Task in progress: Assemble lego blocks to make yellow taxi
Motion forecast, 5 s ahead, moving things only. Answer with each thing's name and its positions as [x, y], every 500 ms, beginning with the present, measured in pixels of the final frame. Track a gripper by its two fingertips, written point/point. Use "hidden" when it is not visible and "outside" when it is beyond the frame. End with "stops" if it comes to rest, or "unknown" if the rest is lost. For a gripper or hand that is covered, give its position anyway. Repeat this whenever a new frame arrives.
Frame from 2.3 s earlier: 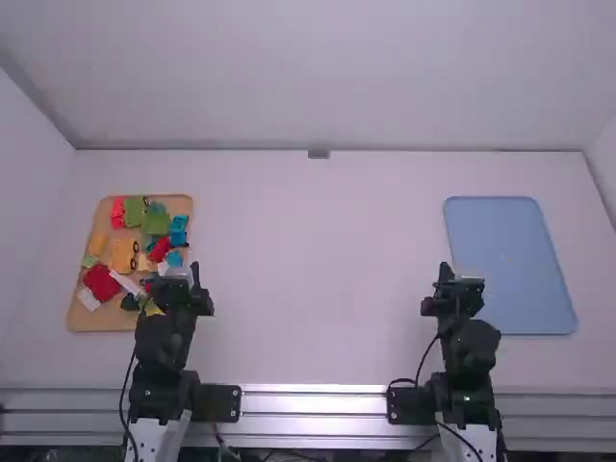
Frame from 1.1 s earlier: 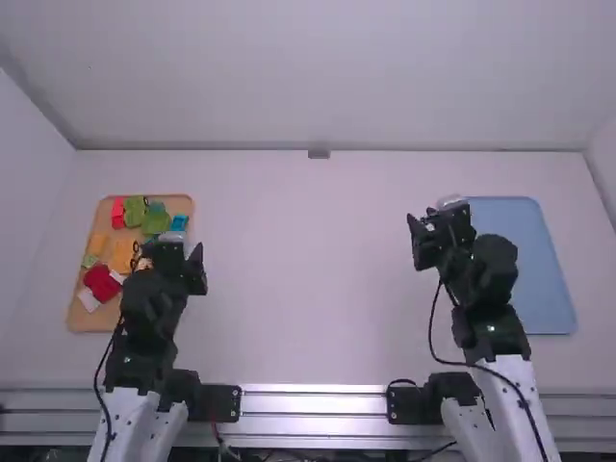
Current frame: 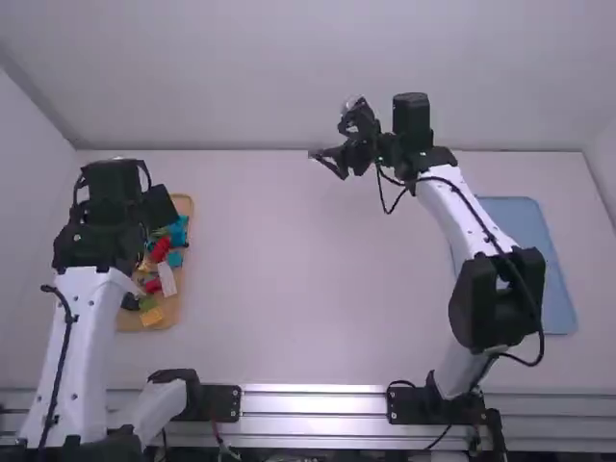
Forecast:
robot's left gripper: [110, 219]/[156, 199] [91, 230]/[136, 202] [90, 238]/[130, 208] [100, 211]/[142, 189] [64, 240]/[106, 222] [91, 241]/[129, 240] [100, 259]/[132, 256] [109, 264]/[137, 261] [112, 269]/[140, 266] [106, 258]/[129, 254] [203, 219]/[221, 231]
robot's right gripper: [314, 159]/[334, 132] [313, 203]/[314, 169] [300, 197]/[304, 156] [286, 196]/[290, 154] [287, 194]/[291, 152] [286, 193]/[291, 150] [286, 193]/[291, 150] [286, 193]/[291, 150] [286, 193]/[291, 150] [286, 193]/[291, 150] [304, 171]/[315, 131]

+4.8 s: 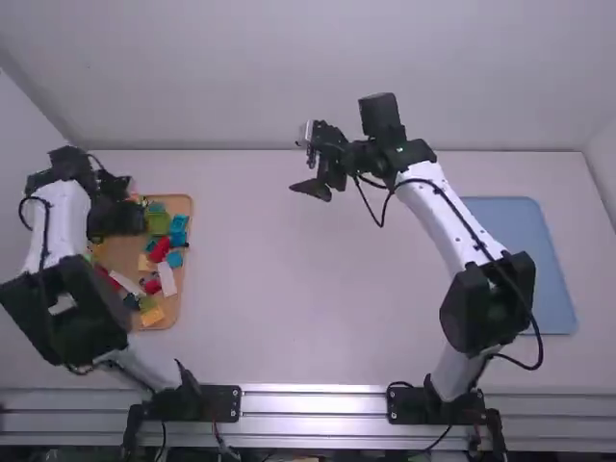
yellow wheeled lego base: hidden [290, 238] [305, 267] [304, 276] stops
robot's left gripper: [126, 228]/[150, 228] [271, 240]/[279, 260] [295, 267]/[297, 288] [288, 258]/[290, 294] [261, 218]/[277, 251] [146, 212]/[189, 209] [90, 259]/[126, 229] [66, 307]/[85, 261] [112, 315]/[125, 285] [144, 346]/[149, 306] [153, 340]/[155, 317]
robot's right gripper: [292, 185]/[299, 142] [323, 174]/[331, 137] [335, 182]/[338, 142] [332, 184]/[335, 142] [331, 181]/[333, 139] [302, 195]/[301, 151] [302, 191]/[302, 147] [302, 189]/[302, 144] [295, 189]/[294, 143] [293, 184]/[294, 140] [292, 185]/[294, 140]

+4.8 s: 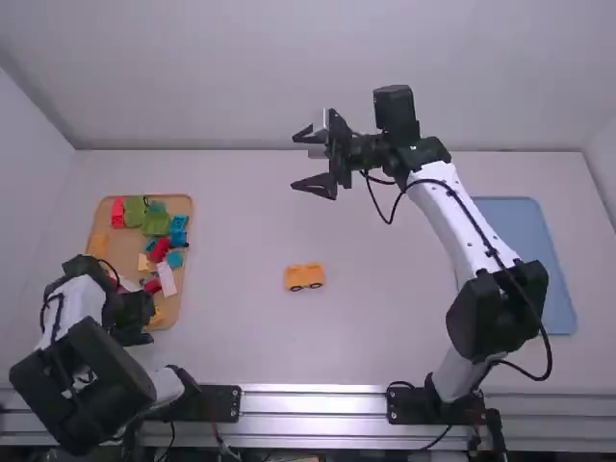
yellow lego brick: [152, 317] [156, 317] [157, 317] hidden hidden hidden hidden hidden hidden [206, 213] [264, 204]
small red lego block: [152, 286] [154, 284] hidden hidden hidden hidden hidden hidden hidden hidden [142, 265]
small pale yellow lego piece: [145, 263] [145, 263] [145, 263] hidden hidden hidden hidden hidden hidden hidden [135, 247]
robot's left gripper: [151, 342]/[153, 317] [156, 332]/[159, 310] [157, 330]/[158, 307] [163, 320]/[164, 297] [164, 325]/[164, 303] [165, 317]/[164, 301] [166, 313]/[165, 306] [159, 305]/[161, 298] [148, 257]/[153, 251] [208, 219]/[216, 222] [257, 208]/[265, 214]
robot's right gripper: [292, 185]/[294, 140] [292, 185]/[294, 140] [292, 183]/[293, 138] [289, 184]/[290, 139] [288, 185]/[289, 139] [288, 184]/[289, 138] [288, 184]/[289, 138] [288, 184]/[289, 138] [287, 169]/[298, 129] [286, 177]/[301, 148] [293, 186]/[309, 170]

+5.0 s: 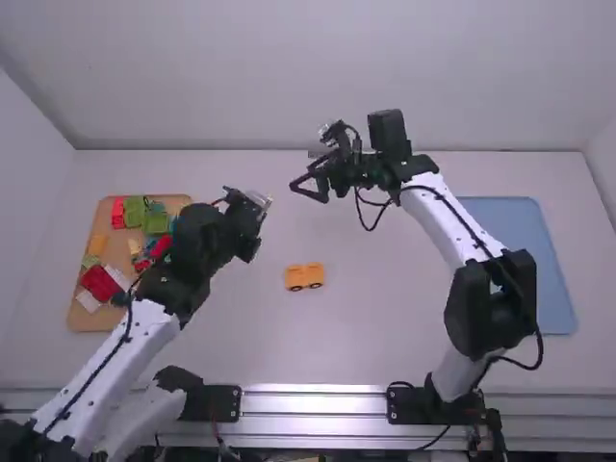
yellow lego brick: [264, 204] hidden hidden hidden hidden hidden [304, 194] [312, 206] stops
robot's left gripper: [257, 208]/[265, 214] [267, 199]/[275, 203] [278, 201]/[286, 205] [288, 201]/[295, 206] [288, 200]/[296, 204] [274, 192]/[311, 211] [280, 198]/[312, 222] [298, 200]/[306, 233] [312, 206]/[313, 243] [313, 207]/[315, 230] [313, 210]/[315, 222]
robot's right gripper: [293, 186]/[309, 170] [290, 196]/[299, 176] [288, 198]/[297, 184] [292, 199]/[301, 189] [285, 200]/[291, 192] [286, 195]/[289, 190] [312, 189]/[314, 184] [310, 212]/[310, 203] stops

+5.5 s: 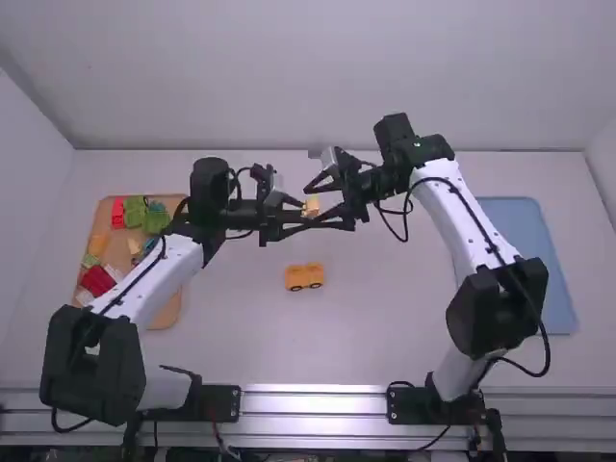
yellow lego brick: [311, 208] hidden hidden hidden hidden hidden hidden hidden [260, 277] stops
robot's left gripper: [313, 211]/[314, 222] [289, 233]/[295, 238] [254, 258]/[265, 259] [248, 275]/[258, 270] [263, 280]/[266, 270] [268, 299]/[267, 264] [247, 259]/[267, 224] [242, 213]/[277, 226] [263, 246]/[261, 285] [265, 260]/[263, 296] [265, 259]/[265, 287]
robot's right gripper: [311, 224]/[306, 190] [341, 167]/[366, 134] [340, 191]/[378, 174] [338, 194]/[376, 180] [338, 194]/[376, 179] [338, 193]/[376, 179] [337, 193]/[375, 178] [327, 218]/[355, 184] [333, 232]/[353, 191] [325, 241]/[341, 197] [330, 237]/[347, 194]

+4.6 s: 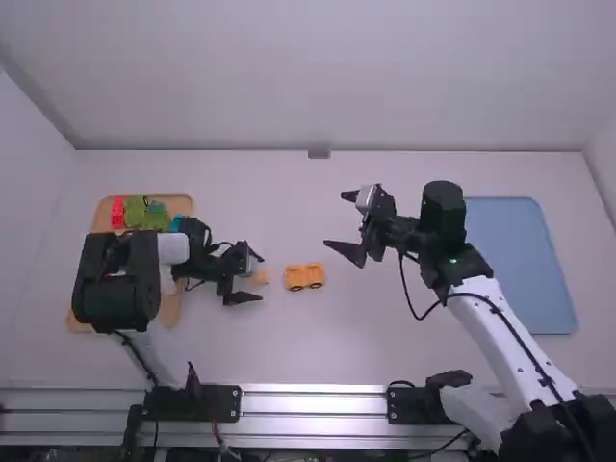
yellow lego brick: [260, 277] [260, 277] [260, 276] [259, 275] [259, 274] [263, 267] [293, 272] stops
robot's left gripper: [264, 261]/[262, 297] [264, 262]/[264, 286] [264, 265]/[264, 285] [264, 267]/[264, 284] [264, 271]/[264, 282] [269, 262]/[269, 274] [299, 268]/[299, 280] stops
robot's right gripper: [326, 240]/[342, 196] [330, 237]/[347, 194] [330, 237]/[347, 193] [330, 238]/[347, 195] [331, 246]/[347, 203] [328, 273]/[331, 234] [321, 286]/[317, 248] [313, 292]/[310, 255] [309, 289]/[307, 255] [308, 289]/[308, 259] [307, 285]/[307, 264]

